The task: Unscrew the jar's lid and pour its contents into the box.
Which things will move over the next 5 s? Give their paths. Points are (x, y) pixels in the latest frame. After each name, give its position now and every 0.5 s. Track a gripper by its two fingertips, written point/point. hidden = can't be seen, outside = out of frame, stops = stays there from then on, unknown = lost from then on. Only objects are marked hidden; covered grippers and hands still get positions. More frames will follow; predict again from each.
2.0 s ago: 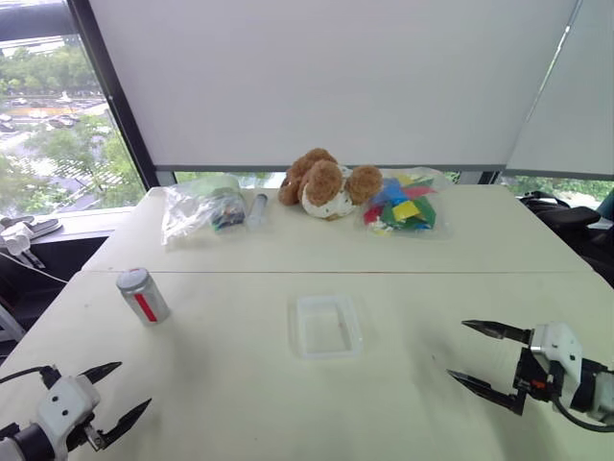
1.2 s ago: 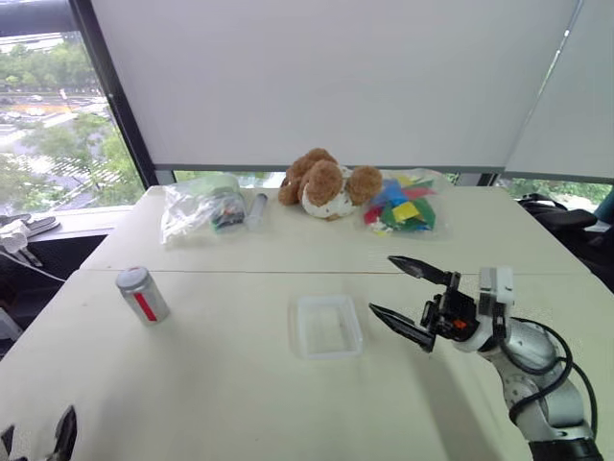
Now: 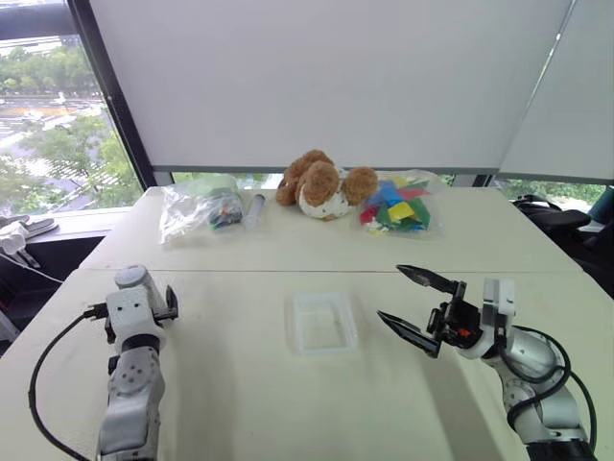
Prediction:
silver jar with red stripe: (143, 298) (143, 298) (146, 274) (218, 287) (280, 309) (288, 311) (303, 326) (304, 322) (290, 303) (296, 305) (295, 306)
grey lid with red mark: (131, 279) (131, 279) (133, 255) (211, 263) (277, 282) (286, 285) (302, 300) (302, 299) (288, 281) (295, 282) (294, 284)
left gripper: (122, 288)/(169, 284) (121, 282)/(167, 278) (130, 267)/(165, 262) (212, 275)/(237, 286) (278, 293)/(296, 315) (286, 295)/(306, 318) (308, 307)/(320, 337) (306, 304)/(321, 336) (288, 287)/(307, 312) (296, 289)/(314, 313) (295, 291)/(313, 316)
right gripper: (395, 266)/(377, 310) (398, 267)/(378, 310) (398, 269)/(378, 310) (329, 248)/(311, 290) (275, 248)/(258, 292) (268, 263)/(258, 294) (275, 280)/(281, 320) (283, 276)/(295, 326) (292, 246)/(288, 294) (278, 249)/(270, 296) (289, 251)/(285, 294)

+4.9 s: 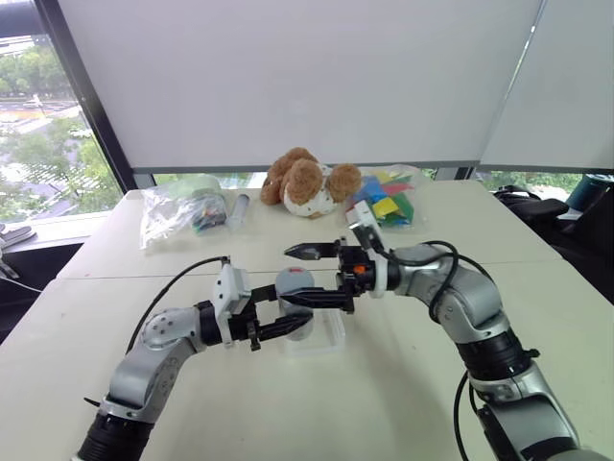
silver jar with red stripe: (296, 305) (295, 308) (295, 308) (295, 308) (295, 308) (295, 308) (295, 310) (277, 305) (252, 289) (248, 283) (267, 265)
grey lid with red mark: (295, 283) (294, 286) (294, 286) (294, 286) (294, 286) (294, 286) (294, 283) (358, 259) (437, 312) (439, 325) (442, 327)
left gripper: (296, 290)/(314, 315) (295, 293)/(312, 319) (295, 293)/(312, 319) (295, 293)/(312, 319) (295, 293)/(312, 320) (295, 293)/(312, 320) (294, 294)/(311, 321) (276, 290)/(295, 314) (250, 275)/(270, 294) (246, 272)/(264, 288) (269, 263)/(281, 261)
right gripper: (283, 253)/(278, 296) (313, 247)/(310, 287) (268, 253)/(260, 298) (274, 252)/(268, 297) (290, 254)/(291, 297) (281, 264)/(282, 310) (277, 268)/(277, 304) (345, 248)/(343, 265) (435, 294)/(420, 312) (452, 289)/(430, 315) (429, 289)/(413, 325)

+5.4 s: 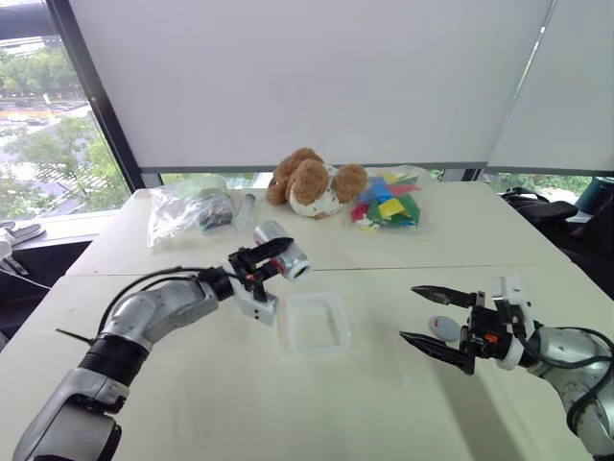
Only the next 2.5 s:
silver jar with red stripe: (282, 251) (263, 258) (228, 262) (185, 280) (146, 300) (108, 320)
left gripper: (287, 256)/(294, 240) (260, 261)/(279, 252) (220, 260)/(246, 258) (171, 271)/(202, 276) (131, 293)/(172, 294) (91, 315)/(142, 312)
right gripper: (411, 288)/(399, 332) (407, 285)/(393, 328) (400, 281)/(386, 324) (386, 274)/(370, 317) (376, 274)/(362, 320) (366, 275)/(355, 324)

